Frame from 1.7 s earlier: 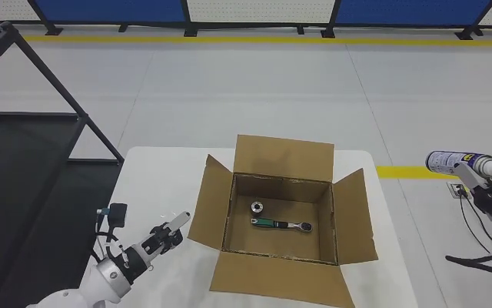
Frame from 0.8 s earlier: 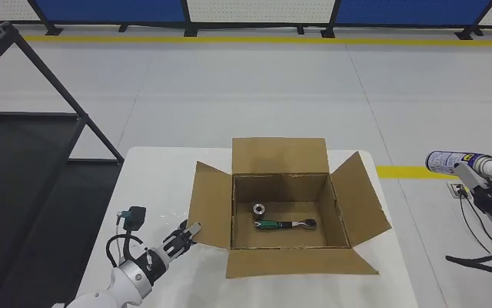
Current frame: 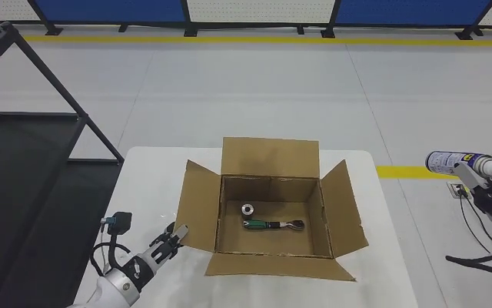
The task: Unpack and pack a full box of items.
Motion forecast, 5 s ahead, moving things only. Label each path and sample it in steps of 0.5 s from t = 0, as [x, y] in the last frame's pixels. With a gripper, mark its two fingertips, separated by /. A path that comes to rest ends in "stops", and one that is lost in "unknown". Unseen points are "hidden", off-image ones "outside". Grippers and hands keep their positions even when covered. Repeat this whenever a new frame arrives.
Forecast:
cardboard box: [271, 216] [265, 218] [259, 220] [252, 221] [245, 220] stops
spray can: [462, 164] [462, 164] [462, 164] [462, 164] [462, 164] [462, 164] [441, 175] [405, 185] [386, 194] [373, 203] [362, 209]
green-handled ratchet wrench: [274, 225] [268, 226] [262, 227] [257, 228] [251, 227] stops
round metal socket: [247, 210] [241, 212] [236, 213] [230, 213] [224, 212] stops
robot's left gripper: [186, 225]/[186, 225] [188, 229]/[188, 229] [173, 237]/[173, 236] [157, 235]/[157, 235] [151, 236]/[151, 236] [155, 231]/[156, 231] [137, 240]/[150, 227] [111, 243]/[115, 227] [111, 243]/[115, 227] [98, 241]/[92, 222] [98, 241]/[92, 222]
robot's right gripper: [458, 164]/[475, 163] [458, 164]/[475, 163] [458, 164]/[475, 163] [458, 164]/[475, 163] [458, 164]/[475, 163] [458, 164]/[475, 163] [438, 174]/[455, 172] [390, 189]/[406, 185] [386, 192]/[402, 188] [360, 201]/[373, 197] [356, 209]/[367, 207]

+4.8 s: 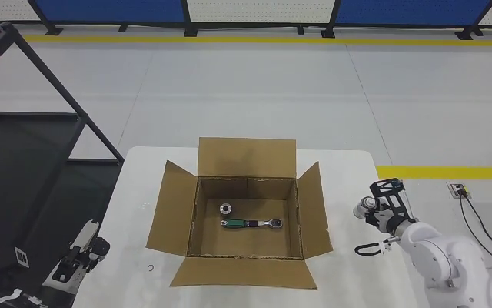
robot's left gripper: [98, 241]/[92, 222] [98, 241]/[92, 222] [98, 241]/[92, 222] [98, 241]/[92, 222] [98, 241]/[92, 222] [98, 241]/[92, 222] [91, 238]/[84, 218] [74, 245]/[60, 226] [75, 248]/[60, 229] [73, 245]/[57, 227] [71, 245]/[51, 228]
robot's right gripper: [359, 207]/[371, 204] [354, 211]/[365, 208] [346, 216]/[379, 209] [366, 197]/[411, 189] [337, 205]/[390, 164] [292, 217]/[339, 173] [280, 224]/[324, 178] [226, 224]/[254, 172] [229, 224]/[254, 180] [239, 233]/[258, 189] [248, 237]/[260, 198]

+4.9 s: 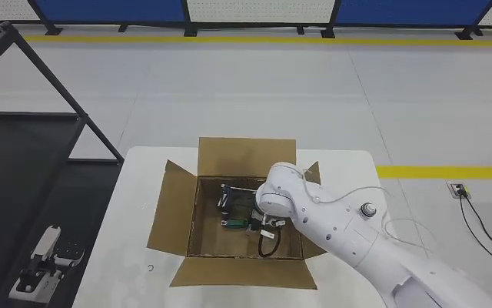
green-handled ratchet wrench: [252, 223] [252, 223] [252, 223] [252, 225] [252, 223] [254, 216] [255, 208] [251, 205] [242, 204] [239, 205] [250, 201]
robot's left gripper: [71, 245]/[52, 228] [71, 247]/[50, 229] [71, 247]/[50, 230] [68, 249]/[45, 232] [64, 251]/[38, 235] [67, 251]/[42, 235] [70, 250]/[47, 233] [75, 248]/[53, 230] [79, 245]/[58, 227] [80, 245]/[60, 226] [84, 243]/[66, 225]
robot's right gripper: [248, 237]/[260, 196] [250, 235]/[258, 211] [251, 234]/[257, 216] [254, 234]/[258, 220] [256, 231]/[257, 227] [254, 219]/[255, 217] [254, 212]/[254, 209] [243, 205]/[243, 202] [239, 208]/[239, 205] [238, 209]/[239, 206] [235, 204]/[237, 200]

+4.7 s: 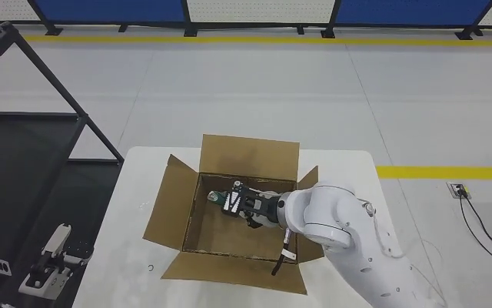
green-handled ratchet wrench: [239, 205] [258, 198] [309, 190] [356, 193] [369, 213] [357, 220] [350, 233] [345, 238] [343, 239] [342, 237] [340, 236]
robot's left gripper: [82, 244]/[63, 225] [86, 244]/[69, 225] [91, 241]/[75, 221] [97, 236]/[84, 215] [105, 232]/[96, 211] [118, 230]/[117, 209] [114, 227]/[111, 205] [116, 225]/[113, 203] [113, 228]/[109, 206] [109, 230]/[103, 208] [105, 232]/[98, 210]
robot's right gripper: [238, 209]/[239, 206] [240, 197]/[242, 193] [294, 184]/[297, 180] [348, 195]/[351, 193] [363, 217]/[366, 216] [355, 223]/[358, 222] [347, 239]/[350, 238] [342, 242]/[345, 241] [343, 243]/[345, 242] [341, 241]/[343, 240] [337, 241]/[345, 239]

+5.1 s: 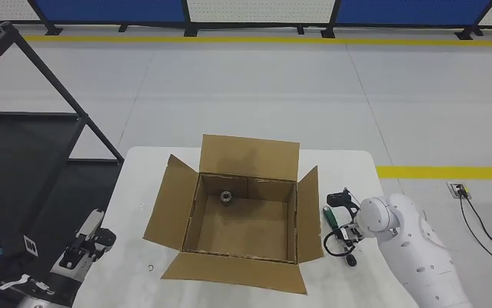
robot's left gripper: [105, 232]/[97, 211] [105, 232]/[98, 211] [106, 230]/[98, 210] [98, 234]/[87, 214] [100, 240]/[95, 221] [95, 238]/[89, 219] [83, 242]/[72, 221] [84, 242]/[73, 221] [84, 240]/[73, 219] [83, 238]/[70, 217] [80, 240]/[66, 220]
robot's right gripper: [337, 241]/[345, 239] [338, 235]/[351, 233] [344, 218]/[378, 212] [312, 205]/[365, 181] [309, 206]/[361, 180] [263, 217]/[307, 173] [213, 222]/[250, 182] [209, 224]/[245, 185] [204, 224]/[240, 194] [202, 216]/[240, 194] [211, 207]/[238, 195]

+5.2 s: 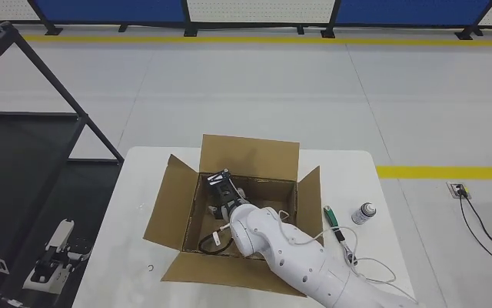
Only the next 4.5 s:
robot's left gripper: [80, 240]/[66, 221] [81, 240]/[67, 220] [83, 239]/[70, 219] [81, 240]/[68, 220] [82, 241]/[70, 221] [87, 239]/[77, 219] [91, 236]/[83, 216] stops
robot's right gripper: [207, 210]/[243, 194] [210, 209]/[249, 194] [214, 208]/[241, 198] [215, 204]/[238, 198] [221, 202]/[230, 200] [222, 204]/[230, 202] [220, 206]/[229, 204] [229, 212]/[238, 209] [241, 214]/[241, 214] [231, 212]/[245, 208]

